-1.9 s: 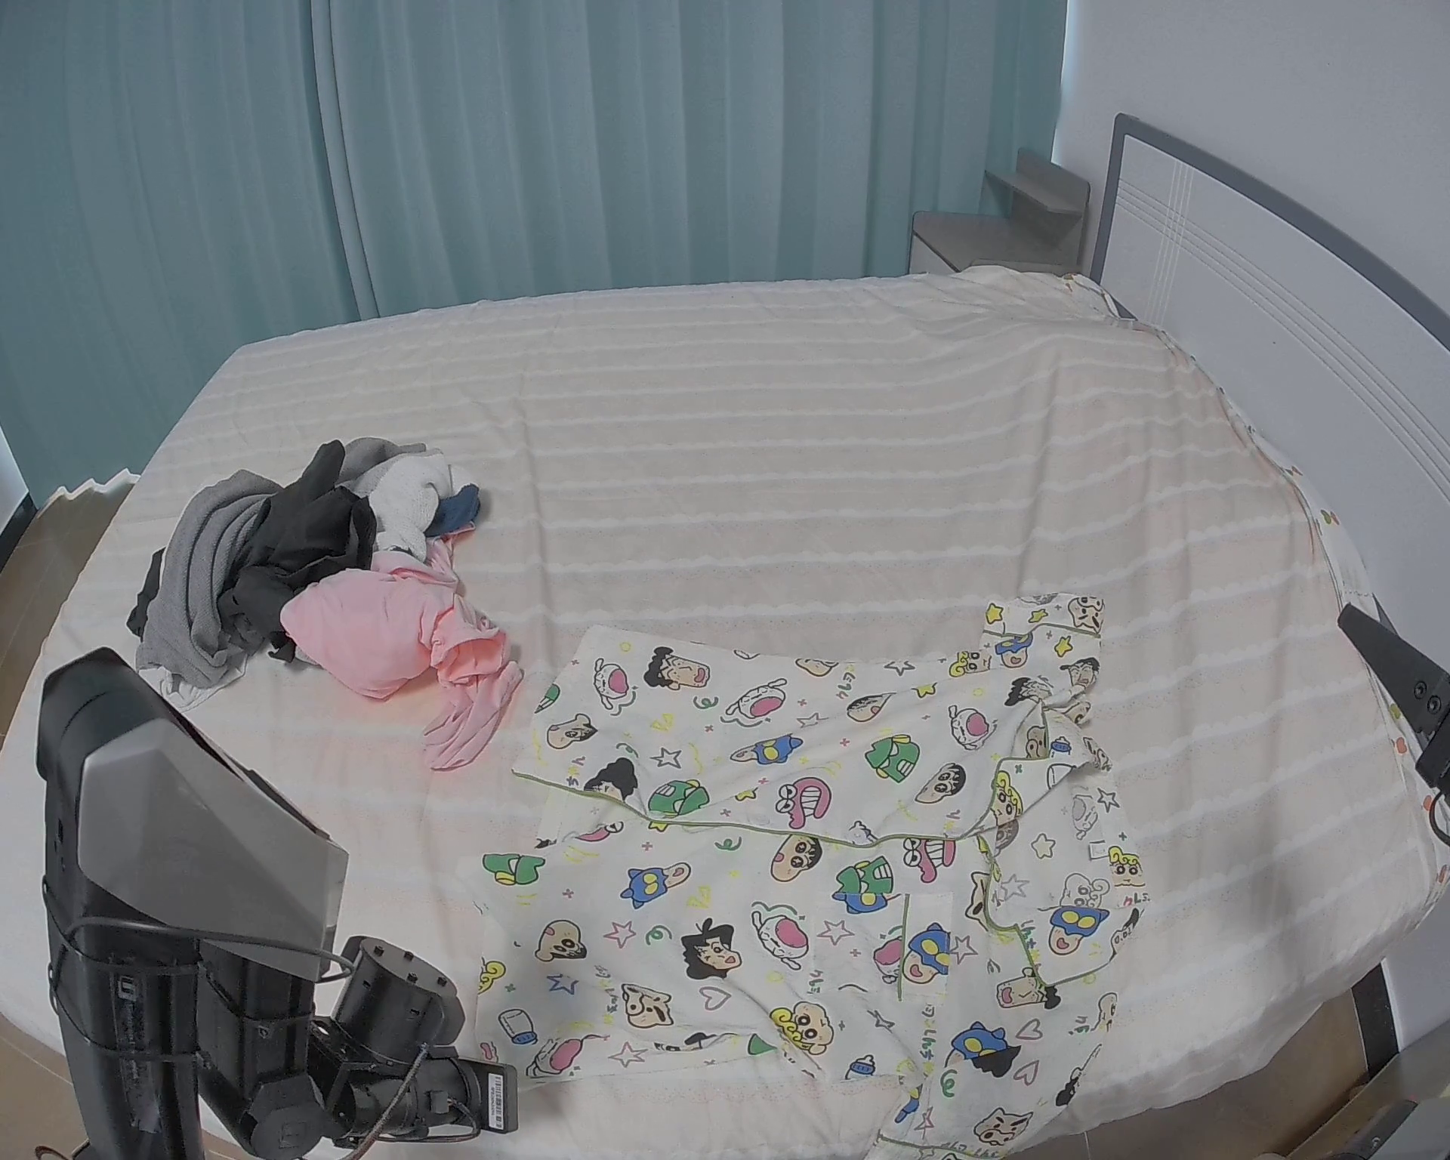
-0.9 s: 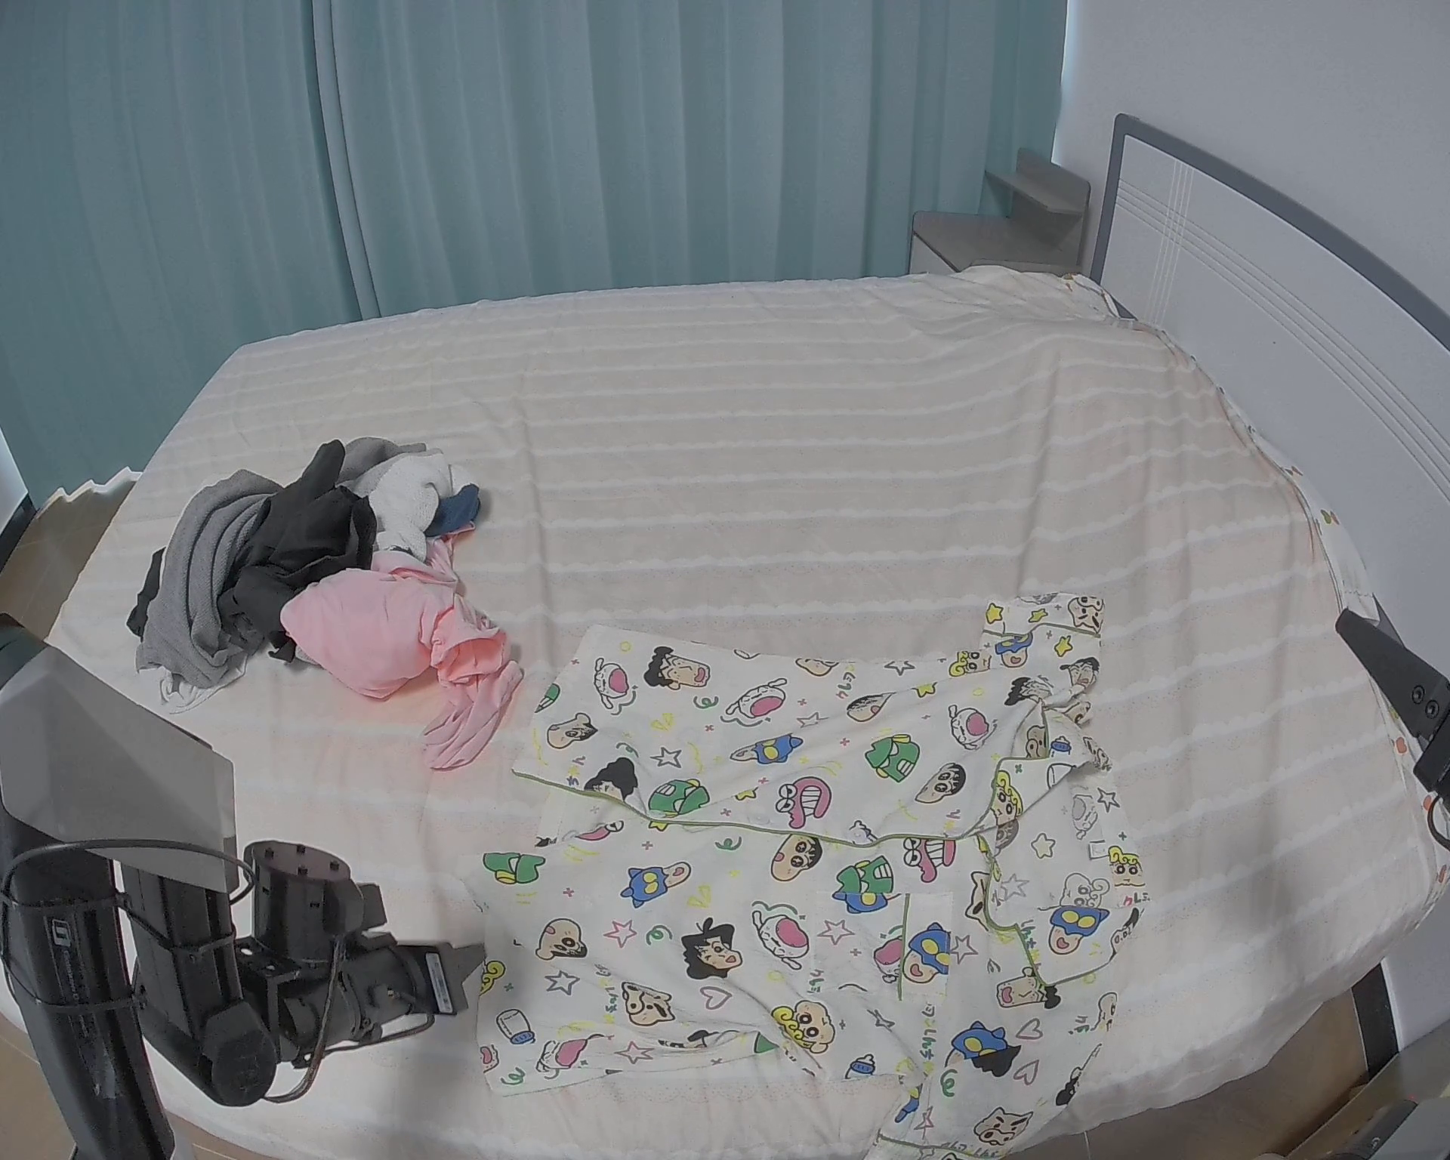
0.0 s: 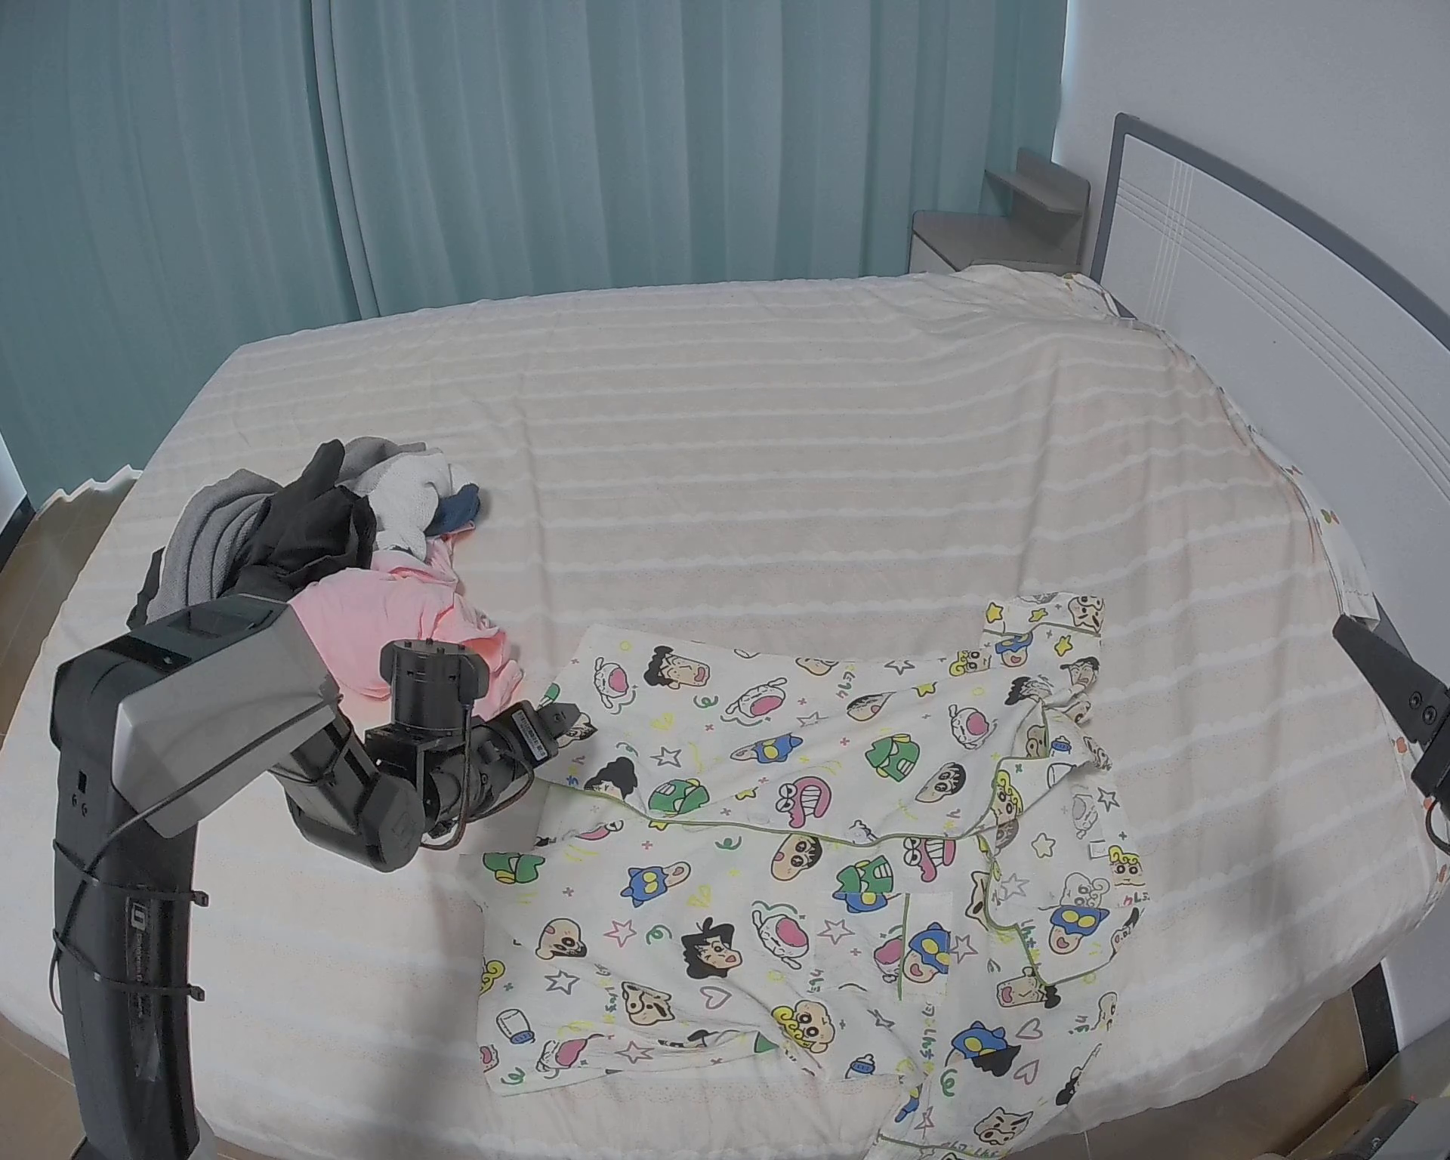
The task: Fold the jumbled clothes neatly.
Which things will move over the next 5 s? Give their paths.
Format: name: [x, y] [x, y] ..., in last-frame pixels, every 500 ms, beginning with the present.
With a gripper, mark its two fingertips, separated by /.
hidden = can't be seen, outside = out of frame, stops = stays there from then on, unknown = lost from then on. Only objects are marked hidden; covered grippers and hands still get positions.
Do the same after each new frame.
robot's left gripper: [493, 755]/[568, 708] [513, 772]/[575, 708] [552, 742]/[556, 738] [527, 791]/[531, 788] [512, 807]/[516, 804] [466, 837]/[530, 795] [410, 777]/[479, 696] [347, 795]/[405, 702] [356, 878]/[414, 800] [372, 902]/[432, 831] [374, 907]/[436, 837]
robot's right gripper: [1351, 607]/[1387, 639] [1347, 614]/[1383, 645] [1347, 614]/[1383, 644] [1347, 614]/[1383, 644] [1345, 618]/[1380, 646] [1335, 632]/[1373, 657] [1254, 693]/[1300, 714] [1142, 781]/[1203, 788] [1102, 809]/[1160, 817] [1073, 814]/[1133, 821] [1101, 817]/[1108, 818]

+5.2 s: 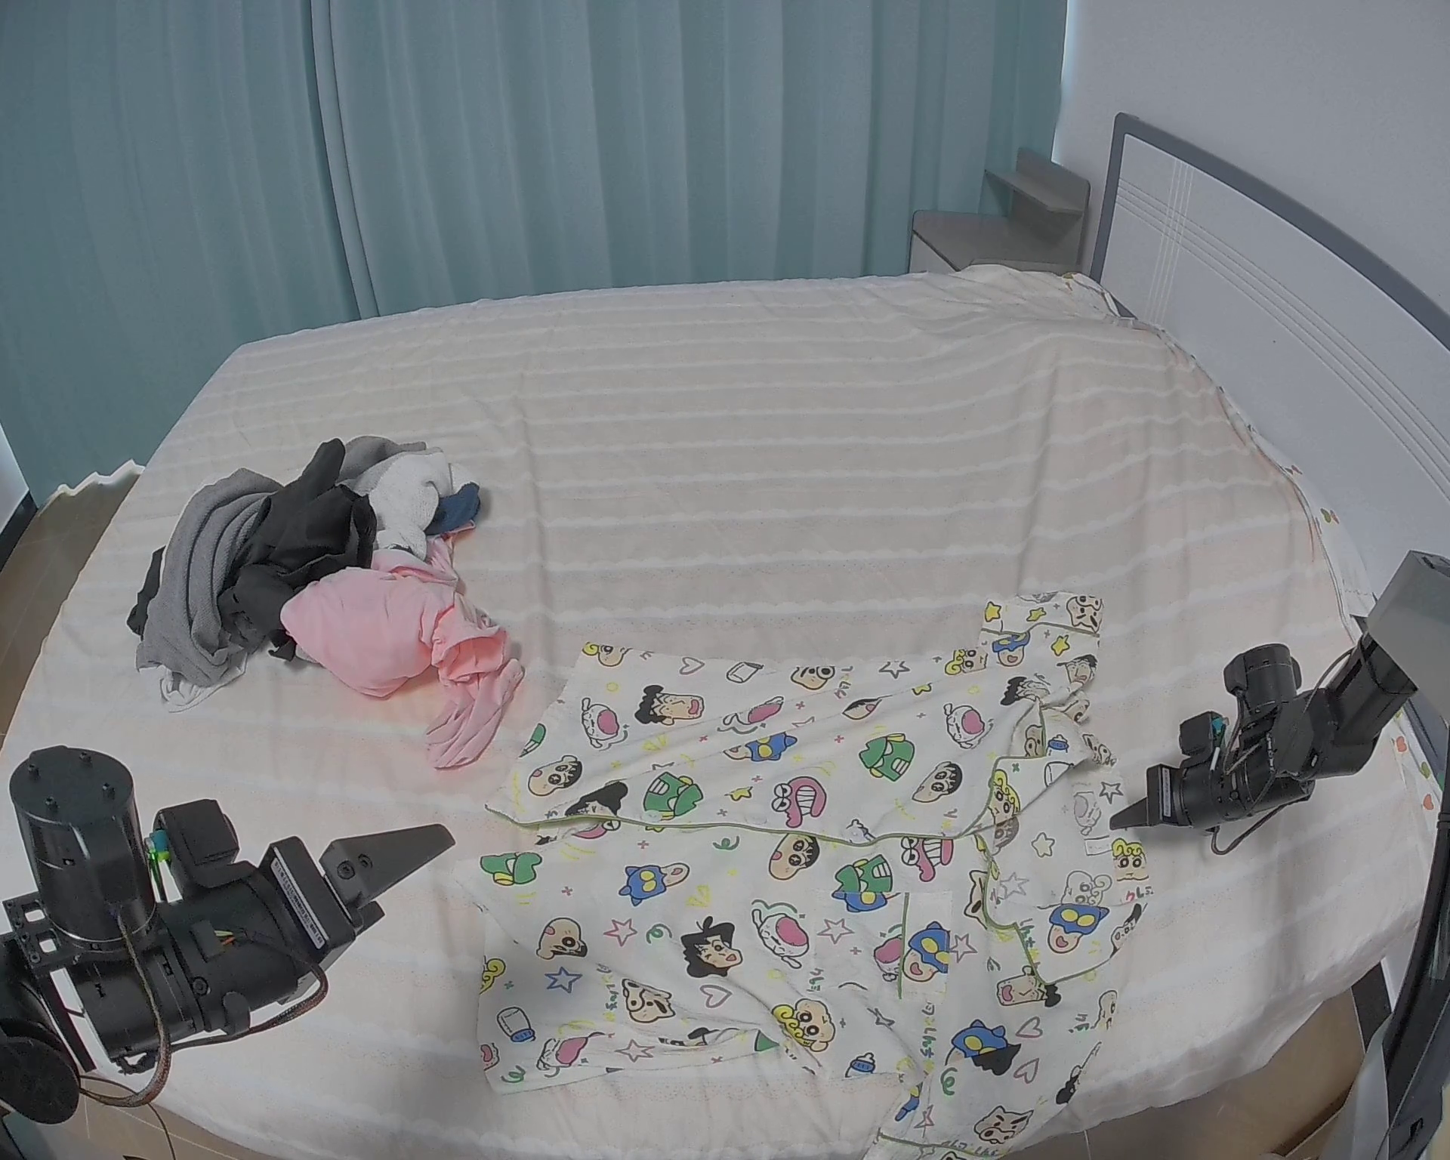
white cartoon-print pajama shirt: [820, 877] [829, 870] [844, 861] [858, 856] [865, 854] stops
robot's left gripper: [374, 909]/[437, 839] [375, 913]/[439, 844] [375, 913]/[439, 844] [378, 916]/[443, 848] [399, 933]/[471, 869] [505, 1063]/[599, 1004] [518, 1088]/[620, 1038] [530, 1084]/[633, 1042] [545, 1070]/[616, 1047] [546, 1073]/[551, 1072] [497, 1068]/[502, 1067]
robot's right gripper: [1114, 811]/[1117, 811] [1157, 785]/[1160, 786] [1184, 762]/[1186, 763] [1206, 769]/[1208, 770] [1211, 766]/[1226, 770] [1192, 782]/[1251, 799] [1191, 787]/[1251, 804] [1188, 792]/[1249, 806] [1192, 791]/[1253, 804] [1191, 796]/[1252, 810] [1192, 806]/[1252, 820]

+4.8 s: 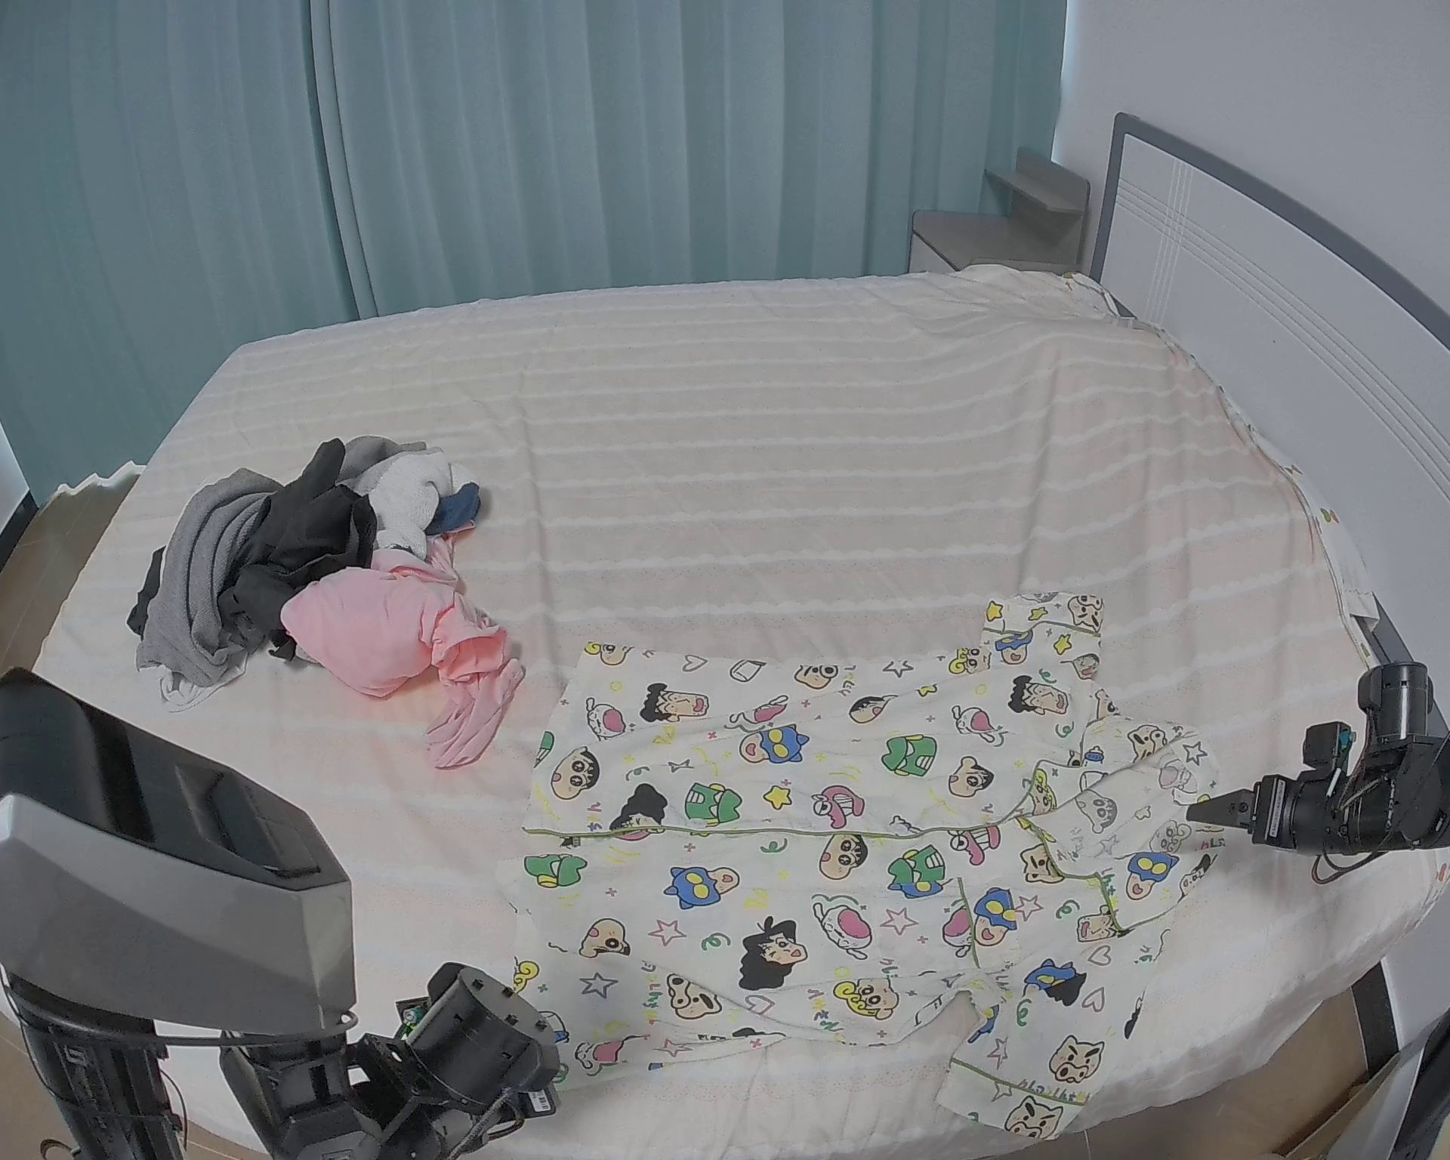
white cartoon-print pajama shirt: [870, 854] [870, 854] [870, 854] [862, 814] [854, 775] stops
robot's left gripper: [510, 1067]/[515, 1066] [515, 1064]/[520, 1063] [552, 1022]/[557, 1020] [553, 1017]/[557, 1014] [542, 968]/[545, 965] [531, 970]/[535, 967] [529, 976]/[532, 973] [529, 981]/[533, 978] stops
robot's right gripper: [1192, 801]/[1252, 815] [1192, 816]/[1252, 830] [1176, 902]/[1236, 908] [1139, 973]/[1202, 968] [1078, 934]/[1144, 936] [1027, 963]/[1096, 967] [1006, 959]/[1057, 963] [1063, 988]/[1068, 988] [1114, 995]/[1118, 994] [1108, 992]/[1115, 990] [1053, 993]/[1126, 976]

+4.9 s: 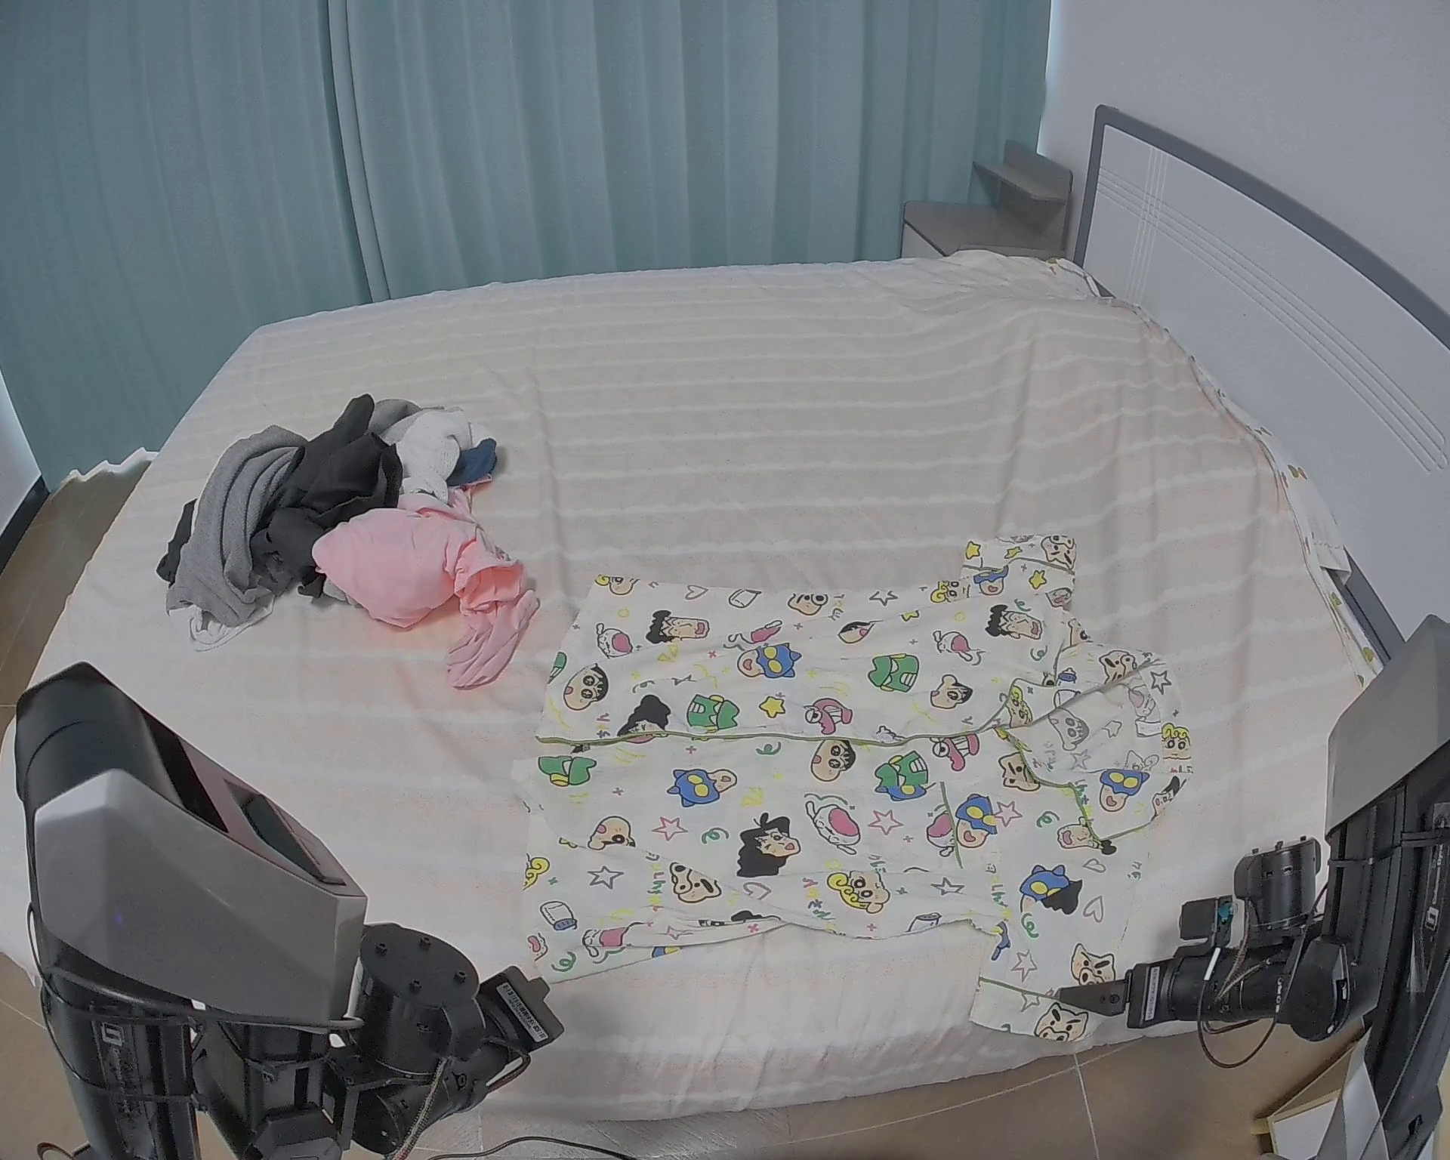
robot's left gripper: [534, 985]/[538, 983] [533, 986]/[537, 984] [532, 989]/[536, 987] [529, 987]/[533, 985] [525, 986]/[529, 983] [540, 989]/[544, 986] [554, 979]/[558, 977] [560, 979]/[564, 977] [560, 990]/[565, 988] [533, 1002]/[623, 951] [553, 968]/[639, 913]
robot's right gripper: [1064, 985]/[1136, 970] [1024, 1015]/[1100, 998] [1023, 1003]/[1102, 990] [1019, 995]/[1094, 983] [1064, 993]/[1069, 993] [1091, 979]/[1096, 978] [1101, 1001]/[1106, 1000] [1133, 997]/[1138, 996] stops

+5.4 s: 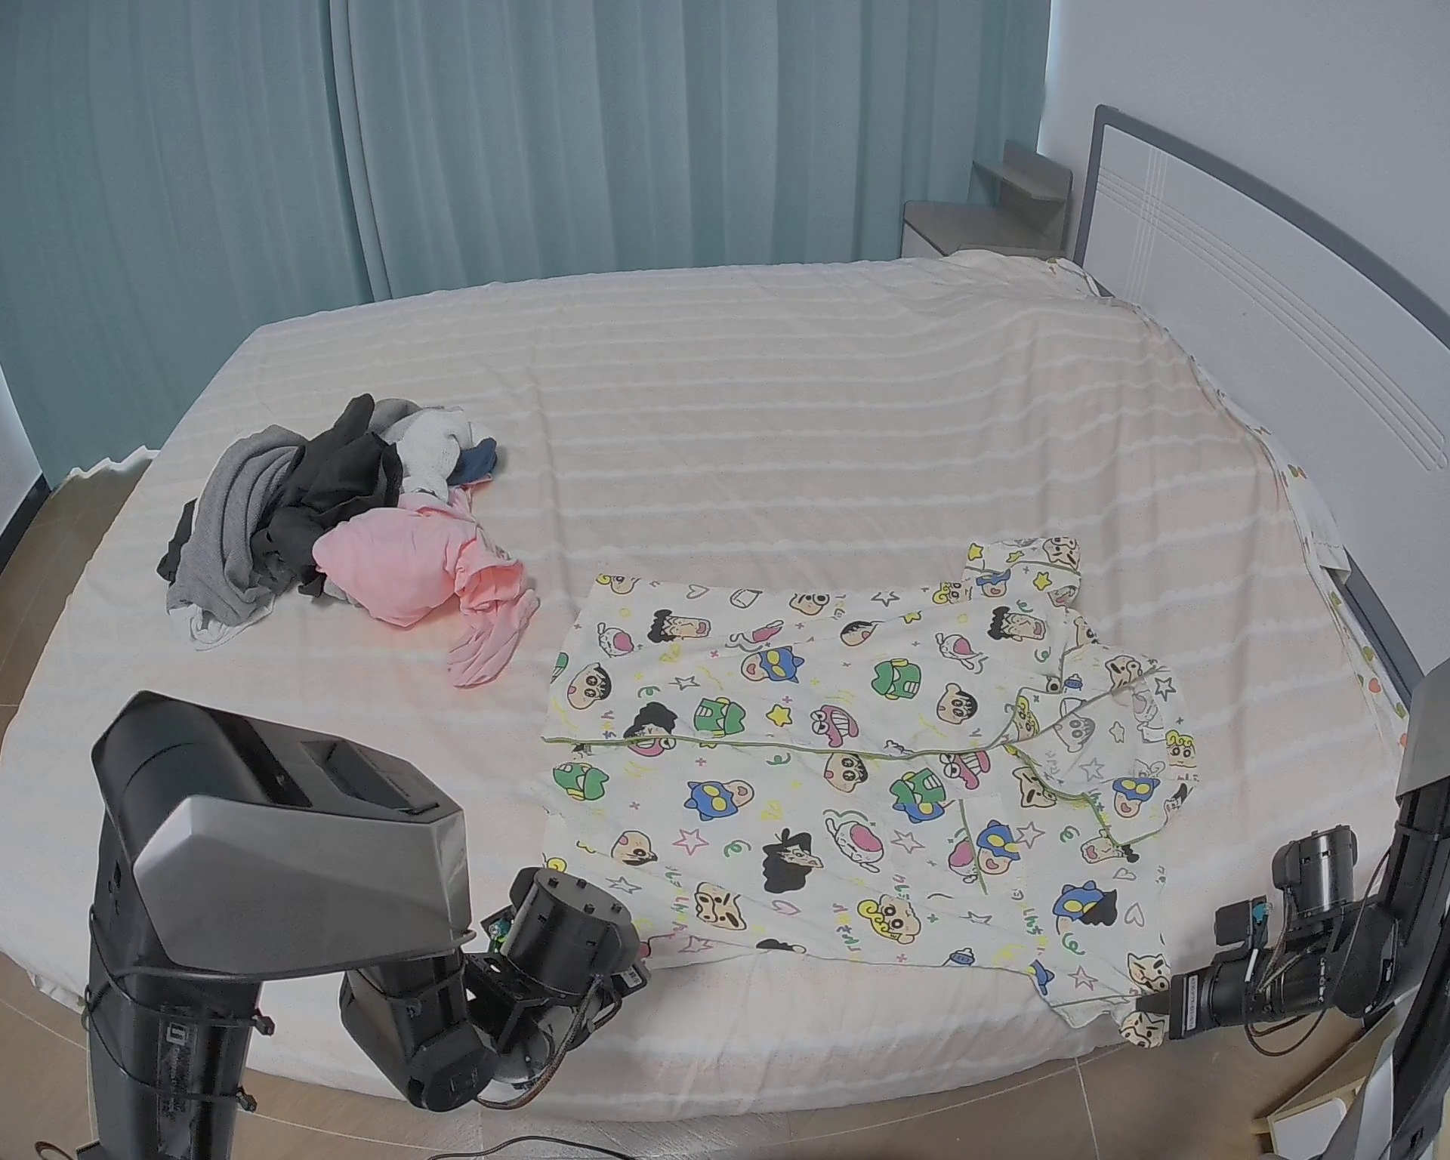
white cartoon-print pajama shirt: [870, 786] [865, 794] [860, 824] [854, 846] [854, 833] [853, 797] [851, 773] stops
robot's left gripper: [592, 957]/[611, 946] [574, 972]/[579, 970] [540, 1005]/[545, 1003] [533, 1047]/[539, 1045] [553, 969]/[558, 967] [571, 840]/[576, 837] [581, 800]/[585, 797] [569, 805]/[573, 802] [556, 820]/[601, 782] [487, 769]/[562, 693] [428, 850]/[505, 768]
robot's right gripper: [1141, 996]/[1146, 994] [1142, 1007]/[1146, 1006] [1150, 1049]/[1155, 1047] [1162, 1079]/[1166, 1077] [1169, 1015]/[1173, 1013] [1172, 881]/[1175, 881] [1133, 793]/[1136, 794] [1110, 768]/[1114, 768] [1075, 740]/[1134, 765] [1113, 695]/[1169, 736] [1123, 784]/[1186, 798]

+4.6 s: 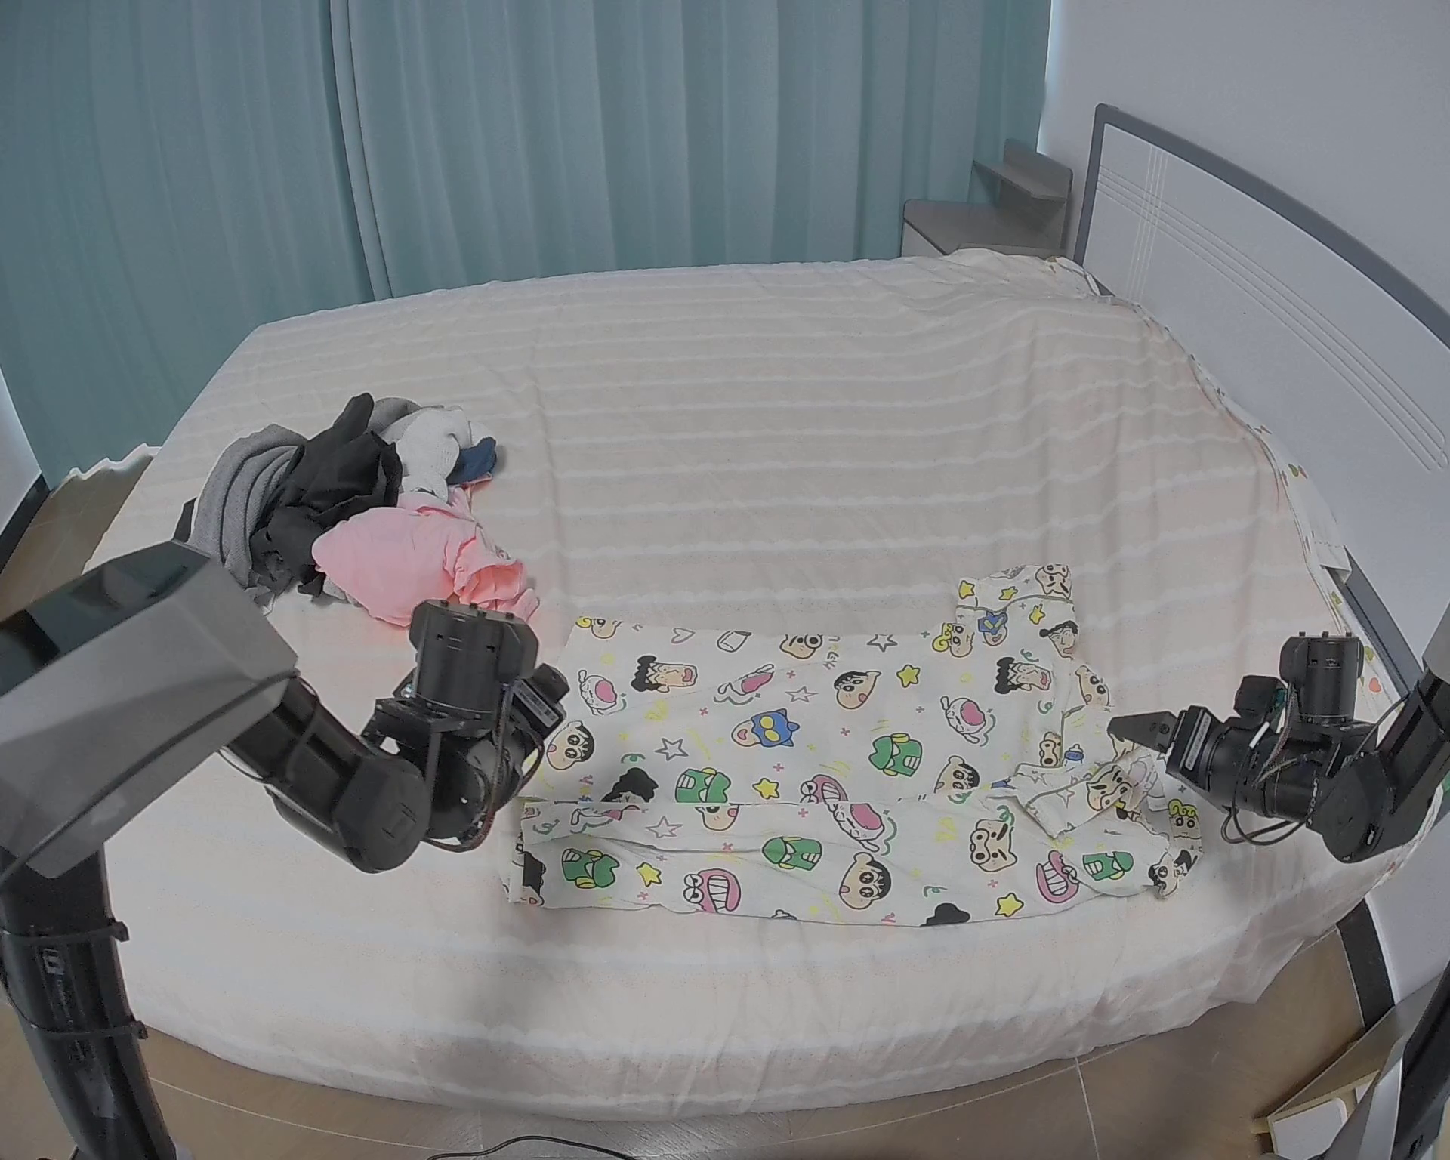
robot's left gripper: [475, 756]/[549, 676] [416, 870]/[491, 788] [403, 905]/[472, 823] [410, 918]/[479, 836] [418, 928]/[487, 847] [465, 902]/[529, 820] [555, 862]/[621, 773] [579, 838]/[643, 755] [563, 748]/[617, 658] [528, 779]/[591, 701] [534, 787]/[620, 761]
robot's right gripper: [1112, 714]/[1169, 756] [1124, 797]/[1187, 806] [1116, 833]/[1155, 833] [1160, 824]/[1162, 824] [1168, 800]/[1171, 800] [1151, 783]/[1198, 785] [1200, 697]/[1267, 710] [1222, 688]/[1290, 704] [1221, 703]/[1288, 720] [1218, 718]/[1285, 734] [1214, 738]/[1281, 753]

